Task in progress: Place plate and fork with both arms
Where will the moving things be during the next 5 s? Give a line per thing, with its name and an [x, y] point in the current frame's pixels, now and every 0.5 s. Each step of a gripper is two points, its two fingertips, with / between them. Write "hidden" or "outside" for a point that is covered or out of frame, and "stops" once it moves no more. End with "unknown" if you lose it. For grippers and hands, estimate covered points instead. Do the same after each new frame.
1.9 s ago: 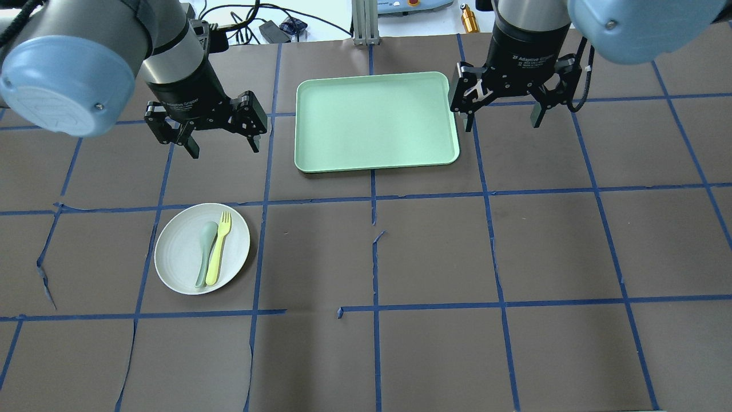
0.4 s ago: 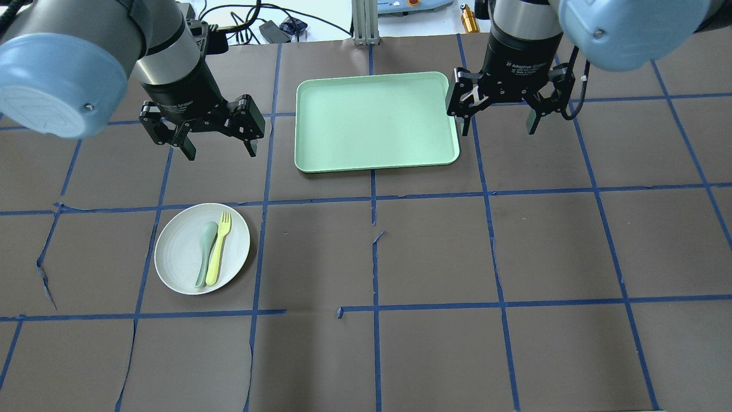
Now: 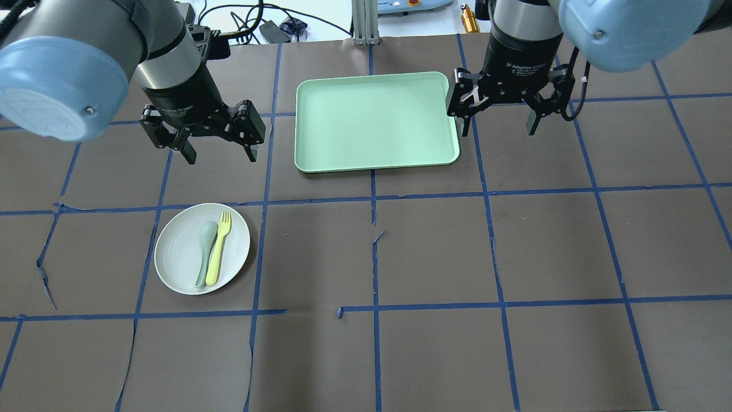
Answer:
white round plate: [202, 248] [202, 248] [202, 248] [202, 248] [202, 248] [204, 246] [205, 244] [212, 199] [223, 152] [298, 115] [357, 121]
yellow plastic fork: [218, 247] [218, 247] [218, 247] [218, 247] [218, 247] [219, 245] [220, 243] [228, 197] [241, 150] [313, 114] [370, 122]
pale green spoon: [206, 252] [206, 252] [206, 252] [206, 252] [206, 252] [206, 250] [207, 248] [216, 203] [230, 156] [301, 120] [359, 126]
robot's left gripper: [197, 160]/[253, 157] [202, 161]/[255, 158] [177, 170]/[229, 164] [119, 198]/[165, 188] [132, 231]/[171, 224] [151, 247]/[181, 241] [163, 244]/[171, 243] [159, 217]/[161, 217] [180, 161]/[181, 161] [265, 115]/[266, 114] [320, 122]/[322, 122]

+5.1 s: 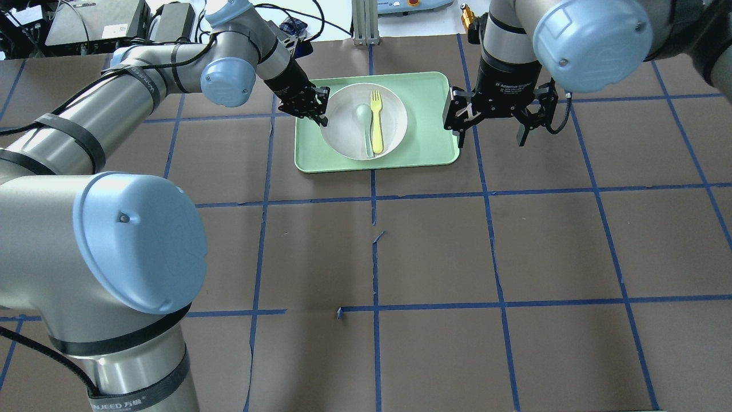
yellow plastic fork: [376, 122] [382, 122] [387, 124] [387, 124] [387, 124] [387, 124] [387, 124] [387, 124] [387, 123] [398, 114] [409, 104]
robot's left gripper: [323, 123]/[324, 123] [331, 124]/[332, 124] [330, 114]/[342, 113] [275, 106]/[309, 103] [202, 127]/[242, 126] [188, 142]/[229, 141] [187, 149]/[228, 148] stops
robot's right gripper: [463, 143]/[518, 142] [461, 141]/[516, 140] [459, 133]/[512, 133] [443, 108]/[491, 109] [409, 94]/[449, 96] [391, 102]/[415, 103] [386, 115]/[405, 116] [383, 123]/[402, 124] [385, 125]/[399, 126] [391, 123]/[394, 123] [399, 103]/[402, 104]

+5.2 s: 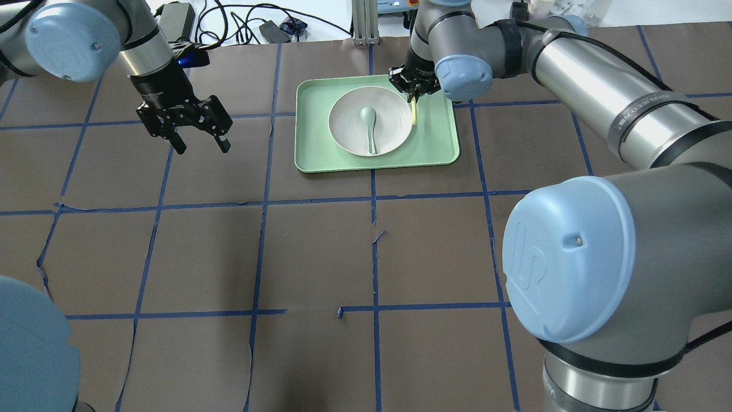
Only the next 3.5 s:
yellow plastic fork: [413, 101] [423, 111] [416, 120] stops
robot's left gripper: [185, 153]/[226, 151] [186, 152]/[227, 150] [187, 154]/[228, 151] [186, 145]/[230, 141] [177, 137]/[227, 129] [209, 138]/[262, 130] stops
robot's right gripper: [413, 99]/[417, 99] [425, 109]/[429, 110] [426, 104]/[454, 105] [455, 102]/[499, 100] [473, 116]/[526, 112] [469, 121]/[525, 117] [471, 125]/[529, 121] [471, 135]/[528, 131]

